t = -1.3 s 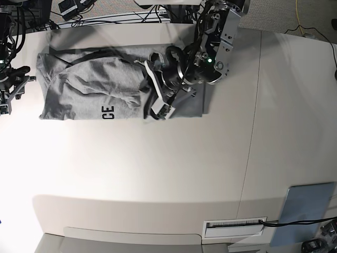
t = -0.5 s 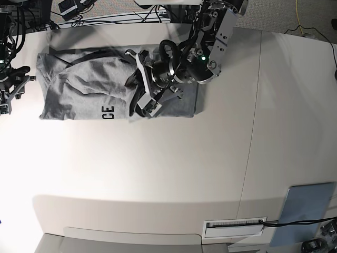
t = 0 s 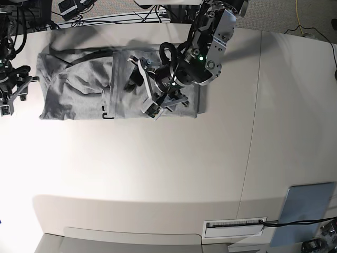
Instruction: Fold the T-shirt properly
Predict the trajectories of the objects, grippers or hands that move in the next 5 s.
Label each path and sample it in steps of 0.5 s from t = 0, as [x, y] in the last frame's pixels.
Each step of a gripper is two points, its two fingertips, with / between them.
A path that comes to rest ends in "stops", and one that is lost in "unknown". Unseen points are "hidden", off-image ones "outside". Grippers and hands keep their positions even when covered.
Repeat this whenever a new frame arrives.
grey T-shirt with black lettering: [118, 83] [118, 83] [118, 83] [118, 83] [118, 84] [117, 84] [116, 85] [109, 86] [109, 85] [121, 93] [133, 96]
robot's left gripper: [144, 104]/[126, 91] [149, 105]/[131, 92] [152, 99]/[135, 86] [152, 98]/[135, 85] [153, 98]/[136, 85] [155, 99]/[137, 86] [155, 99]/[138, 86] [155, 99]/[138, 86] [194, 96]/[176, 86] [186, 96]/[171, 88] [184, 100]/[168, 92]
robot's right gripper: [26, 94]/[15, 95] [31, 79]/[23, 78] [39, 96]/[32, 94] [56, 89]/[46, 88] [57, 89]/[48, 88] [42, 96]/[34, 95] [60, 88]/[51, 88] [57, 90]/[55, 90] [54, 102]/[53, 102] [92, 119]/[90, 120] [146, 106]/[144, 107]

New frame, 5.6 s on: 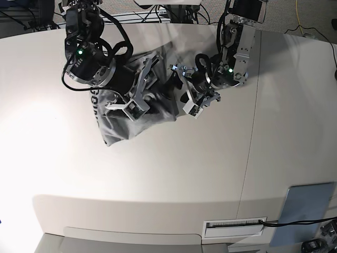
grey T-shirt with black lettering: [132, 96] [132, 96] [132, 96] [132, 96] [136, 92] [141, 88] [141, 89] [140, 91] [143, 93] [155, 99] [160, 101]
robot's left gripper: [184, 100]/[168, 92] [199, 100]/[184, 93] [163, 89]/[151, 78] [139, 75]/[132, 67] [158, 58]/[158, 57] [175, 40]/[174, 40] [168, 68]/[164, 63] [139, 52]/[138, 52] [147, 54]/[147, 54] [191, 89]/[191, 88] [195, 114]/[195, 114]
robot's right gripper: [170, 92]/[159, 104] [133, 113]/[119, 122] [55, 105]/[41, 107] [55, 100]/[42, 101] [55, 100]/[42, 102] [55, 101]/[42, 103] [59, 112]/[49, 113] [95, 136]/[94, 137] [108, 128]/[107, 128] [111, 98]/[111, 98] [125, 80]/[124, 80]

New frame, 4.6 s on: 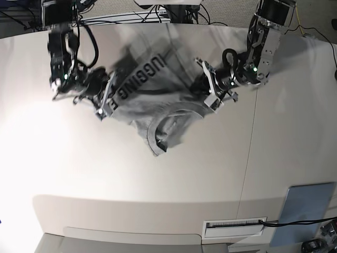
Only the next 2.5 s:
grey T-shirt with black lettering: [158, 100] [161, 101] [164, 102] stops
robot's left gripper: [195, 93]/[194, 93] [198, 112]/[197, 112] [229, 86]/[228, 85] [240, 11]/[240, 11] outside outside
robot's right gripper: [117, 90]/[117, 90] [116, 84]/[116, 84] [61, 54]/[61, 54] outside outside outside

